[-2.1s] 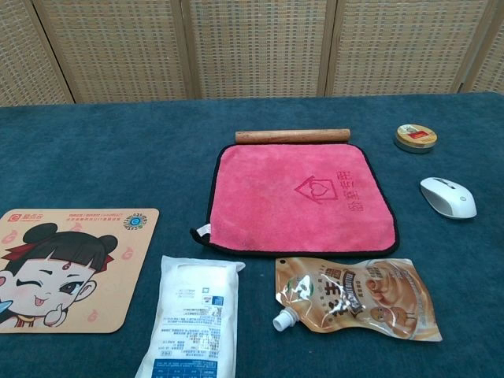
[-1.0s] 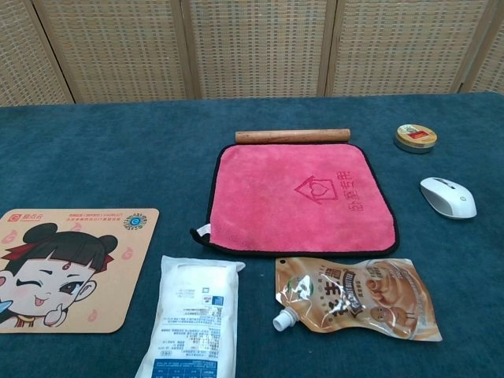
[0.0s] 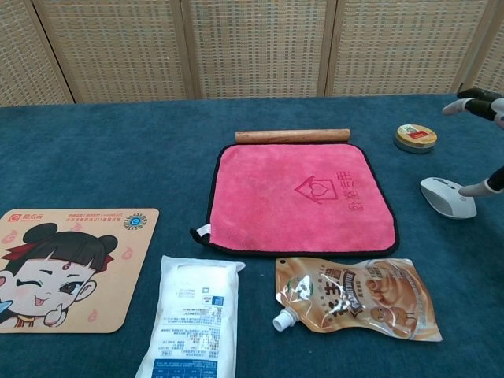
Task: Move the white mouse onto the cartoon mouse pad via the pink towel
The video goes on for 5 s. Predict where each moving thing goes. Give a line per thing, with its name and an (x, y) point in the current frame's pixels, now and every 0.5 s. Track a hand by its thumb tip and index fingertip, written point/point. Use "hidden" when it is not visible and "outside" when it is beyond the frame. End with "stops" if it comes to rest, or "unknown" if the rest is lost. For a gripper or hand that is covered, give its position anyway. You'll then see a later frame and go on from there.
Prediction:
white computer mouse: (449, 198) (449, 198) (449, 198) (450, 197) (454, 195) (461, 191) (467, 186) (471, 181) (474, 179) stops
right robot hand: (460, 191)/(443, 112) (454, 192)/(442, 117) (443, 197)/(434, 123) (435, 202)/(427, 131) (439, 202)/(436, 135) (451, 197)/(446, 129) (465, 191)/(461, 126) (476, 188)/(471, 125) (483, 186)/(475, 127) (486, 183)/(472, 133) (490, 186)/(477, 142)

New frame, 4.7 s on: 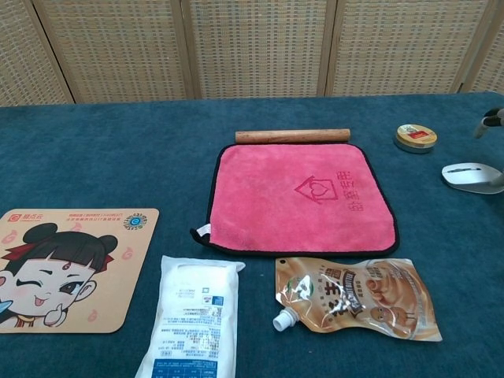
white computer mouse: (475, 178) (475, 178) (475, 178) (474, 177) (472, 176) (469, 174) (466, 168) (463, 158) (441, 151) (392, 155) (341, 168)
right robot hand: (490, 184)/(476, 137) (491, 187)/(478, 145) (488, 187)/(475, 154) (486, 188)/(473, 158) (482, 187)/(473, 160) (479, 186)/(473, 161) (478, 180)/(472, 154) (475, 170)/(469, 143) (452, 163)/(447, 134) (402, 168)/(397, 137) (348, 180)/(344, 148)

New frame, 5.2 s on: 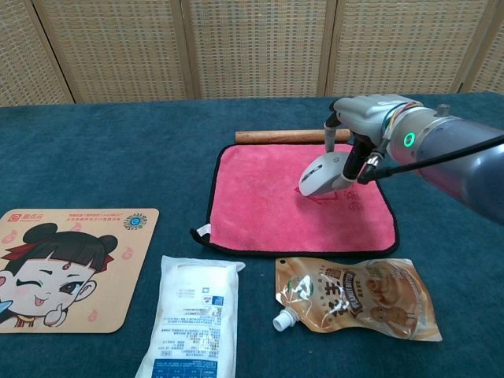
white computer mouse: (327, 174) (298, 194) (283, 197) (303, 205) (308, 207) stops
left robot hand: outside outside outside outside outside outside outside (26, 175)/(47, 95) (90, 169)/(140, 87) (151, 178)/(205, 109) (220, 195)/(261, 133)
right robot hand: (333, 186)/(330, 154) (305, 206)/(301, 172) (288, 209)/(285, 175) (315, 209)/(306, 160) (368, 193)/(351, 124) (451, 166)/(433, 87) outside outside outside outside outside

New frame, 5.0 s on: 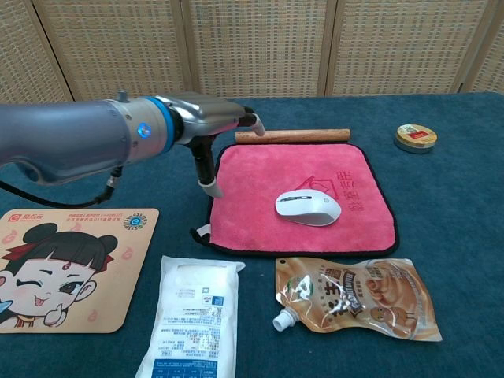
white computer mouse: (308, 207) (308, 207) (308, 207) (308, 207) (308, 207) (308, 207) (308, 208) (304, 204) (285, 188) (238, 168) (170, 171)
left robot hand: (220, 195)/(261, 133) (266, 200)/(296, 146) (280, 209)/(306, 158) (289, 216)/(313, 166) (299, 224)/(321, 179) (299, 227)/(317, 187) (297, 226)/(314, 191) (293, 222)/(310, 188) (273, 204)/(293, 170) (225, 184)/(250, 150) (154, 187)/(186, 156)

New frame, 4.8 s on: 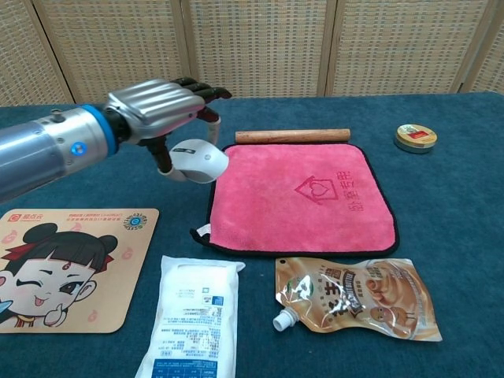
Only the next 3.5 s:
white computer mouse: (198, 161) (128, 187) (69, 216) (55, 250) (49, 260) (51, 256) (55, 254) (55, 254)
left robot hand: (184, 178)/(212, 144) (109, 200)/(147, 173) (46, 225)/(92, 205) (31, 252)/(81, 240) (24, 256)/(76, 251) (26, 249)/(94, 243) (32, 217)/(121, 192) (37, 176)/(120, 127)

